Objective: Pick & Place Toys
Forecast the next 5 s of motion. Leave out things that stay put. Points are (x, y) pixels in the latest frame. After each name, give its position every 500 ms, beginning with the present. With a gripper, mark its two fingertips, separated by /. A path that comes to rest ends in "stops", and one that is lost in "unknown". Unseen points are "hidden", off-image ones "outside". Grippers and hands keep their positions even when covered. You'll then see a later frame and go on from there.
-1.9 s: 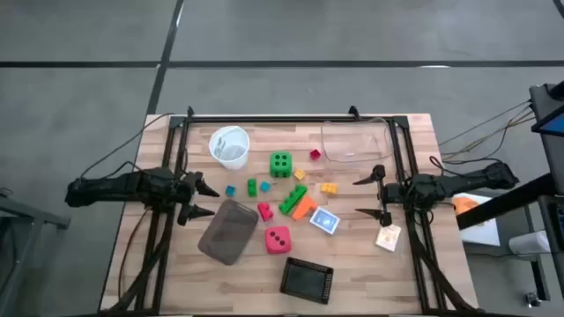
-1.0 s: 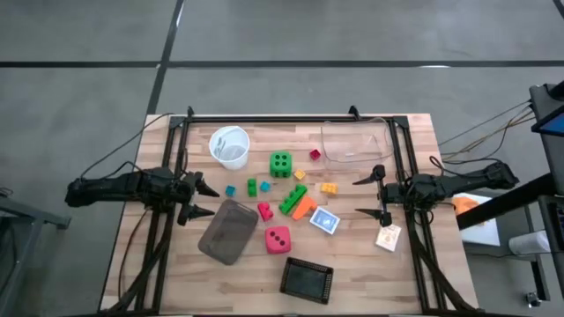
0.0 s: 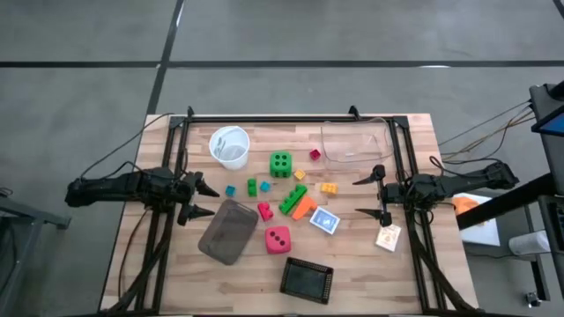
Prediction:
robot's left gripper: (219, 196)/(215, 214) (219, 196)/(215, 214) (219, 196)/(215, 214) (219, 196)/(215, 214) (219, 196)/(215, 214) (219, 196)/(215, 214) (219, 196)/(215, 214) (219, 196)/(215, 214) (220, 194)/(216, 211) (220, 184)/(220, 200) (221, 184)/(220, 200)

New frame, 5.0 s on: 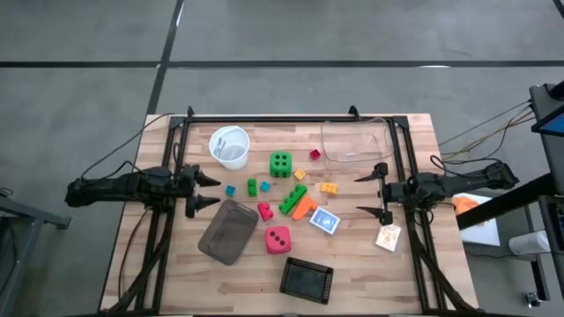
white card box: (388, 237) (388, 237) (388, 237) (388, 237) (388, 237) (388, 237) (387, 238) hidden hidden hidden (343, 222)
robot's right gripper: (356, 207)/(354, 182) (368, 205)/(362, 179) (355, 204)/(351, 182) (339, 215)/(338, 199) (363, 223)/(364, 206) (380, 231)/(380, 229) (386, 238)/(386, 238) (355, 241)/(355, 240) (332, 220)/(332, 220) (330, 216)/(330, 207) (351, 220)/(348, 199)

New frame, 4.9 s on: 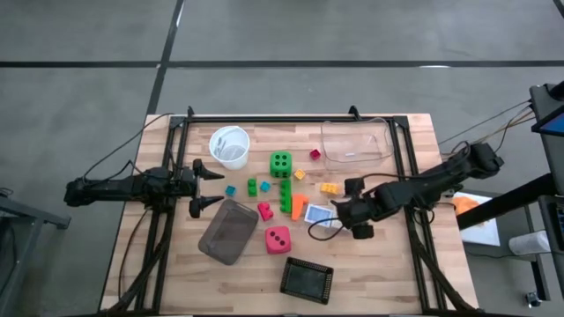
white card box: (344, 222) (341, 221) (336, 221) (329, 220) (326, 220) (327, 221) hidden hidden hidden hidden hidden
blue card box: (319, 216) (318, 215) (317, 215) (310, 213) (303, 210) stops
orange wedge block: (299, 205) (299, 205) (298, 205) (295, 201) (290, 195) stops
robot's right gripper: (349, 219)/(345, 199) (348, 224)/(347, 203) (342, 226)/(344, 206) (328, 225)/(332, 207) (332, 227)/(329, 207) (343, 219)/(333, 201) (339, 221)/(325, 206) (335, 223)/(319, 211) (337, 226)/(320, 214) (339, 229)/(326, 219) (338, 232)/(325, 221)

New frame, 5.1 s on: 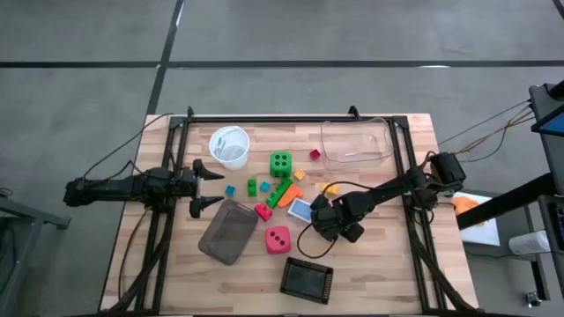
white card box: hidden hidden (329, 229) (329, 229) (329, 229) (329, 229) (328, 227) (320, 228) (311, 247) (304, 272) hidden
robot's right gripper: (337, 232)/(325, 222) (337, 235)/(328, 222) (329, 233)/(326, 228) (333, 234)/(329, 222) (336, 240)/(329, 221) (336, 238)/(331, 223) (333, 233)/(328, 217) (319, 236)/(315, 219) (313, 257)/(307, 239) (312, 286)/(306, 267) (312, 287)/(309, 268)

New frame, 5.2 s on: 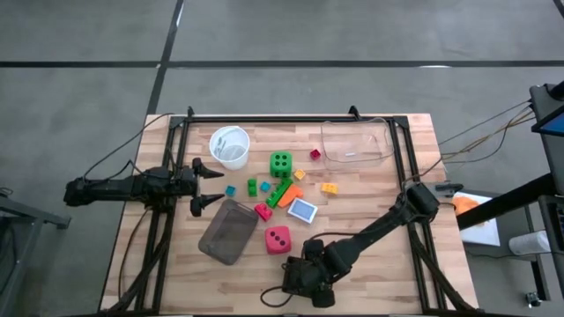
robot's right gripper: (313, 287)/(310, 268) (313, 285)/(311, 267) (297, 277)/(295, 262) (264, 285)/(258, 260) (267, 253)/(264, 233) (293, 222)/(292, 204) (305, 217)/(305, 201) (305, 214)/(306, 198) (303, 220)/(306, 200) (303, 222)/(307, 204) (309, 220)/(312, 204)

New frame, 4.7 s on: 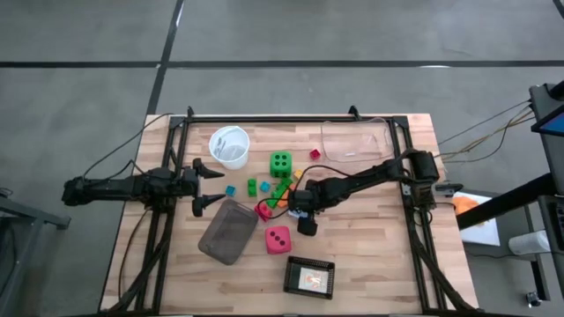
blue card box: (302, 209) (302, 213) (303, 220) (307, 242) (307, 264) (308, 275) (308, 276) hidden hidden (308, 276) (308, 276)
robot's right gripper: (304, 220)/(307, 206) (309, 219)/(310, 203) (300, 232)/(299, 214) (306, 255)/(303, 236) (310, 277)/(307, 258) (313, 286)/(309, 267) (313, 288)/(309, 267) (298, 278)/(294, 263) (269, 284)/(263, 267) (277, 243)/(274, 227) (277, 224)/(275, 208)

